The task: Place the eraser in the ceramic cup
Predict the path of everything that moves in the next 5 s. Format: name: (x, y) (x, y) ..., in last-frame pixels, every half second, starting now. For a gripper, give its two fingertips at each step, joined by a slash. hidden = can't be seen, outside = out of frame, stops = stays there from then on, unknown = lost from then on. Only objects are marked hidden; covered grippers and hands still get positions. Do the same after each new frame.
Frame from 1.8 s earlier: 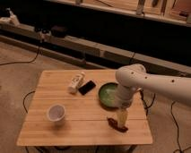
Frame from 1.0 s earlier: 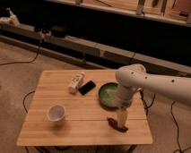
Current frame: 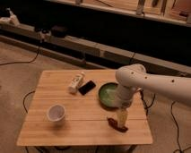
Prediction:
robot's right gripper: (120, 126)/(115, 106) (121, 125)/(115, 104) (122, 110)/(115, 91) (114, 100)/(106, 82) (114, 93)/(106, 75) (113, 92)/(105, 74) (111, 91)/(102, 73) (105, 88)/(96, 71) (104, 86)/(95, 70) (100, 84)/(92, 68) (96, 85)/(88, 70)

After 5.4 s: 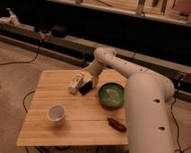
black eraser: (87, 88) (87, 88) (87, 88) (87, 88) (87, 88) (87, 87) (80, 81) (73, 79) (68, 80) (62, 84) (56, 87)
robot's right gripper: (93, 87)/(84, 73) (92, 89)/(83, 76) (92, 91)/(83, 79) (91, 93)/(83, 81) (91, 93)/(83, 84) (90, 90)/(84, 83) (83, 85)/(77, 77) (75, 83)/(68, 76) (72, 80)/(70, 78) (65, 82)/(64, 81) (56, 89)/(55, 88)

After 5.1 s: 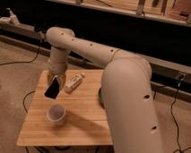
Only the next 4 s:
black eraser: (55, 87) (53, 92) (52, 97) (50, 103) (50, 108) (51, 110) (54, 111) stops
robot's right gripper: (56, 89)/(55, 88) (55, 91)/(54, 91) (52, 98)/(51, 98) (50, 105)/(49, 104) (50, 109)/(48, 109) (51, 111)/(50, 111) (58, 114)/(51, 110) (65, 115)/(48, 107) (64, 114)/(47, 106)

